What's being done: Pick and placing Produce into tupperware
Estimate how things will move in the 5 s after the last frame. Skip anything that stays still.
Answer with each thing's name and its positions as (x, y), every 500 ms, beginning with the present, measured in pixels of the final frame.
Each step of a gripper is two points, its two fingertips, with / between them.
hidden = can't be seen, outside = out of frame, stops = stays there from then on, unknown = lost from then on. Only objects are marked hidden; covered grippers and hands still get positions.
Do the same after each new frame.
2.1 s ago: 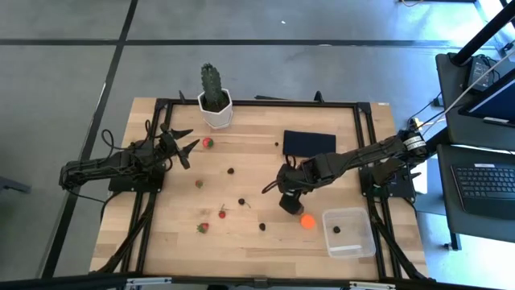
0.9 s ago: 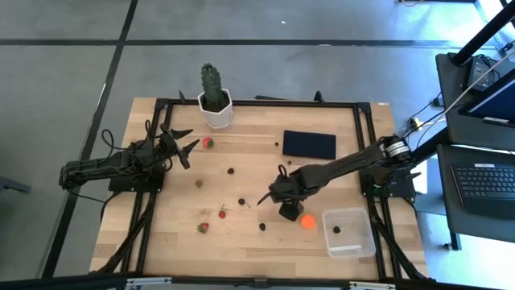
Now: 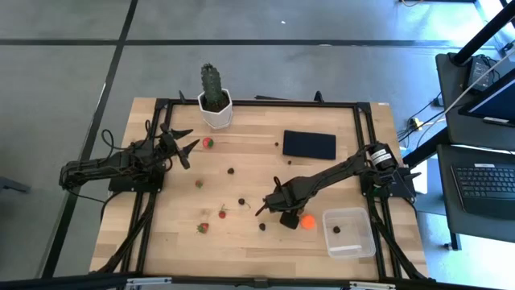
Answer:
blackberry: (336, 230) (336, 230) (336, 230) hidden hidden hidden hidden hidden (328, 222) stops
robot's right gripper: (291, 216)/(298, 198) (292, 212)/(296, 201) (294, 210)/(301, 199) (327, 227)/(340, 221) (337, 239)/(350, 234) (334, 241)/(348, 235) (340, 240)/(355, 234) (324, 220)/(337, 212) (304, 210)/(313, 198) (300, 217)/(308, 205) (301, 222)/(308, 208)

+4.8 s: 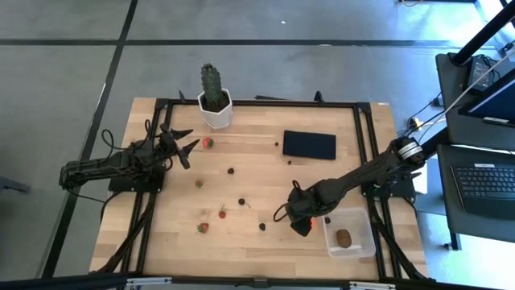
orange fruit half: (307, 221) (307, 221) hidden hidden hidden hidden hidden hidden hidden hidden (344, 219)
robot's right gripper: (301, 221)/(309, 208) (304, 227)/(309, 211) (306, 226)/(310, 211) (306, 226)/(311, 212) (308, 225)/(312, 214) (305, 226)/(309, 216) (318, 222)/(321, 215) (337, 237)/(343, 231) (343, 235)/(349, 229) stops

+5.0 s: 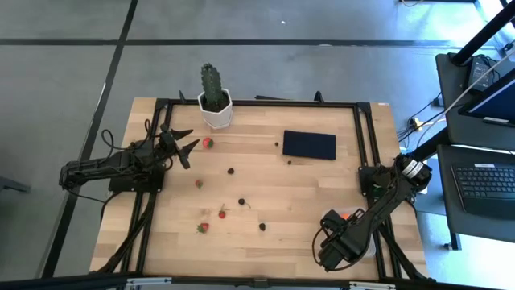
orange fruit half: (344, 219) (345, 221) (332, 217) (322, 214) (321, 214) (321, 214) (321, 214) (321, 214) (321, 214) hidden hidden
clear plastic container: (348, 232) (348, 232) (326, 226) (311, 222) stops
robot's right gripper: (342, 236)/(351, 227) (338, 240)/(348, 230) (312, 226)/(321, 216) (279, 207)/(285, 195) (253, 212)/(254, 198) (253, 224)/(259, 213) (259, 229)/(264, 218) (261, 229)/(265, 219) (263, 227)/(265, 222) (267, 225)/(268, 219) (294, 224)/(297, 218)

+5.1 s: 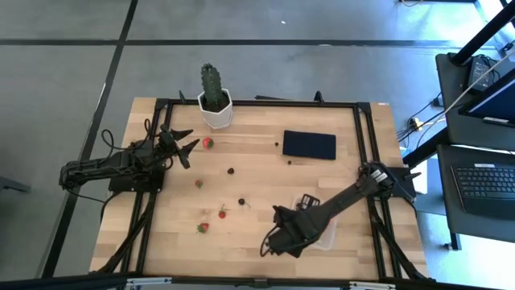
robot's right gripper: (298, 226)/(301, 220) (304, 221)/(307, 215) (306, 223)/(309, 217) (310, 216)/(314, 211) (307, 218)/(312, 211) (304, 221)/(314, 208) (294, 213)/(305, 200) (289, 164)/(303, 154) (283, 159)/(296, 151) (283, 167)/(295, 158) (283, 169)/(294, 161)

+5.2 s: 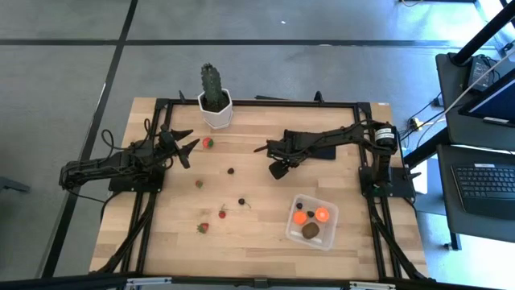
robot's right gripper: (283, 168)/(292, 162) (286, 166)/(289, 163) (287, 165)/(288, 164) (295, 175)/(296, 173) (306, 209)/(309, 208) (304, 216)/(306, 214) (305, 219)/(309, 215) (301, 219)/(310, 210) (299, 217)/(309, 207) (285, 175)/(295, 167) (264, 142)/(273, 134)

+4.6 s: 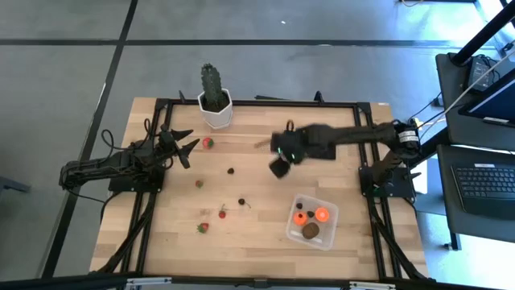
robot's right gripper: (281, 168)/(290, 160) (265, 142)/(273, 134) (265, 139)/(273, 130) (269, 140)/(278, 132) (271, 147)/(280, 139) (271, 149)/(280, 141) (271, 148)/(279, 141) (272, 150)/(277, 145) (274, 150)/(277, 147) (276, 150)/(278, 147) (285, 174)/(287, 171)

